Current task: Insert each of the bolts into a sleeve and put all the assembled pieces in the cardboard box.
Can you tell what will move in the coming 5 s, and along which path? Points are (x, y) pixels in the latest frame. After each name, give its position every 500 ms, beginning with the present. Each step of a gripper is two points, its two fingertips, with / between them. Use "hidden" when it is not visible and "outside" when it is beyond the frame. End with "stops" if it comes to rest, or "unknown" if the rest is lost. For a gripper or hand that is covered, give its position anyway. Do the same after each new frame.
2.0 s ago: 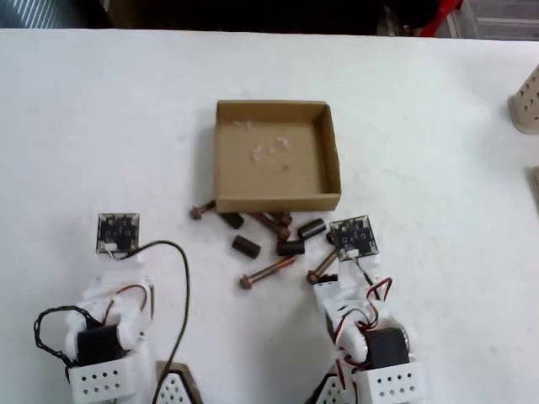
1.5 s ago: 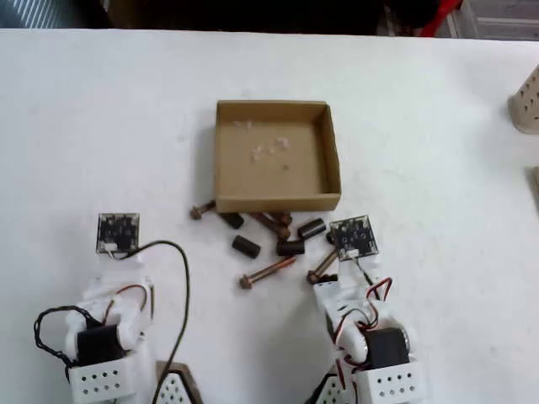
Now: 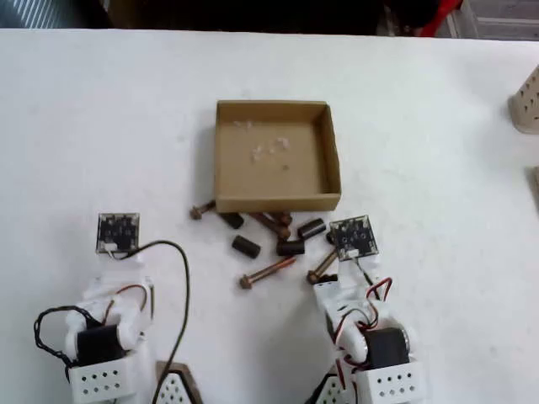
cardboard box: (277, 156) (277, 156) (277, 156) (277, 156) (277, 156) (277, 156) (272, 156) (265, 156) (265, 156) (262, 148) (232, 104)
left gripper: (123, 271)/(131, 271) (126, 249)/(141, 248) (129, 227)/(151, 224) (135, 200)/(162, 198) (167, 167)/(197, 170) (199, 149)/(231, 155) (206, 152)/(237, 158) (197, 150)/(227, 154) (199, 156)/(223, 160) (202, 146)/(210, 148) (173, 125)/(180, 125)
right gripper: (345, 271)/(336, 274) (353, 271)/(343, 273) (360, 271)/(350, 272) (365, 271)/(354, 272) stops

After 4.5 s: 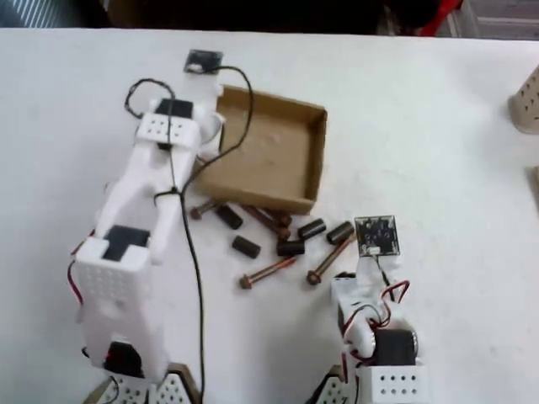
cardboard box: (262, 148) (232, 104) (249, 133) (255, 138) (262, 143) (259, 147) (256, 150) stops
left gripper: (202, 146)/(210, 148) (173, 125)/(180, 125) (193, 158)/(200, 160) (196, 159)/(204, 161) (200, 160)/(208, 162) (187, 162)/(205, 164) (180, 168)/(208, 171) (216, 186)/(243, 197) (252, 204)/(278, 222) (261, 209)/(282, 224) (264, 211)/(278, 221)

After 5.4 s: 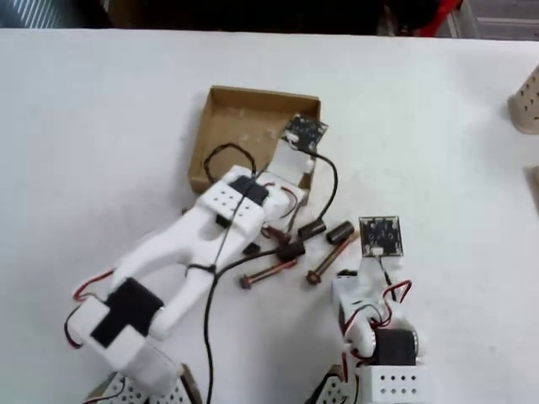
left gripper: (266, 212)/(275, 218) (199, 207)/(207, 210) (110, 237)/(119, 237) (107, 239)/(115, 238) (105, 239)/(114, 238) (105, 239)/(114, 238) (105, 239)/(114, 238) (105, 239)/(114, 238) (105, 239)/(114, 238) (106, 239)/(115, 238) (174, 231)/(183, 234)
right gripper: (367, 271)/(356, 272) (369, 267)/(357, 271) (375, 265)/(364, 274) (347, 244)/(334, 260) (324, 226)/(322, 248) (307, 217)/(311, 239) (308, 218)/(314, 238) (316, 223)/(319, 236) (352, 230)/(345, 239) (382, 263)/(368, 268) (402, 288)/(387, 291)

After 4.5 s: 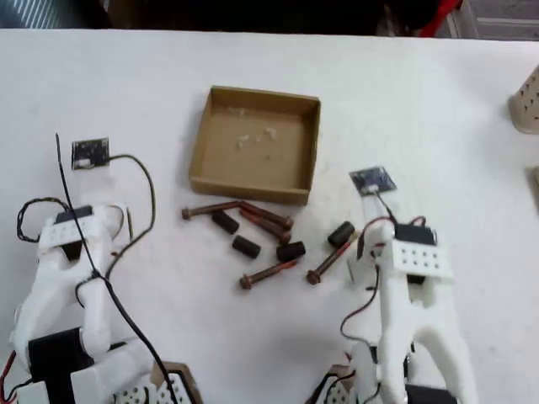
rusty bolt: (268, 274) (268, 274) hidden (268, 274) (268, 269) (238, 266) hidden (72, 252) (70, 249) hidden hidden
left gripper: (106, 239)/(115, 238) (174, 231)/(183, 234) (252, 261)/(261, 273) (248, 262)/(262, 281) (254, 265)/(265, 280) (230, 265)/(237, 274) (148, 254)/(156, 257) (83, 247)/(91, 249) (72, 242)/(86, 240) (72, 241)/(89, 242) (72, 243)/(89, 251)
right gripper: (382, 263)/(368, 268) (402, 288)/(387, 291) (400, 289)/(386, 292) stops

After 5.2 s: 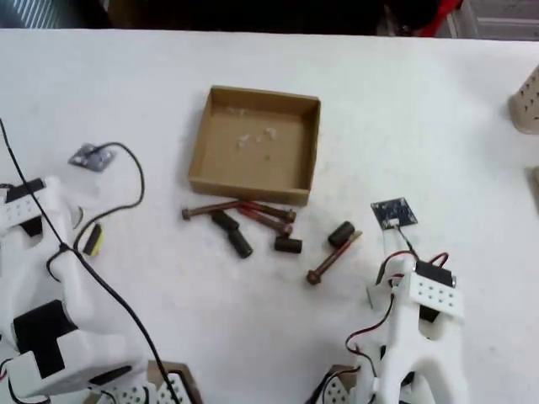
rusty bolt: hidden hidden hidden hidden hidden hidden hidden (94, 198) (94, 203) (92, 215) (92, 215)
left gripper: (72, 244)/(89, 254) (74, 244)/(92, 255) (77, 244)/(94, 256) (80, 244)/(97, 257) (81, 234)/(98, 243) (94, 209)/(112, 216) (95, 189)/(112, 197) (91, 187)/(104, 198) (93, 187)/(106, 198) (88, 183)/(103, 195) (83, 201)/(95, 214)

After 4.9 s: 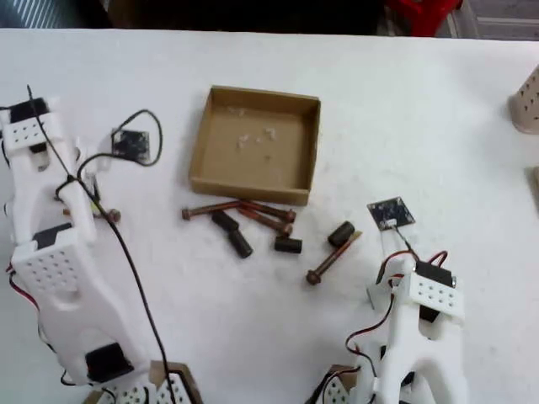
rusty bolt: (92, 215) (92, 215) (92, 215) (93, 210) hidden hidden hidden (79, 192) (94, 234) (108, 244) (108, 244)
left gripper: (83, 199)/(95, 213) (83, 206)/(94, 220) (92, 210)/(100, 225) (94, 205)/(104, 221) (96, 189)/(110, 196) (86, 174)/(102, 176) (85, 179)/(101, 181) (88, 195)/(105, 197) (103, 229)/(119, 229) (116, 237)/(132, 238) (116, 237)/(132, 238)
right gripper: (397, 289)/(382, 293) (397, 289)/(382, 293) (397, 289)/(382, 293) (397, 289)/(382, 293) (397, 289)/(382, 293) (397, 289)/(382, 293) (397, 289)/(382, 293) (397, 289)/(382, 293) (395, 287)/(381, 291) (388, 270)/(374, 272) (381, 244)/(366, 247)

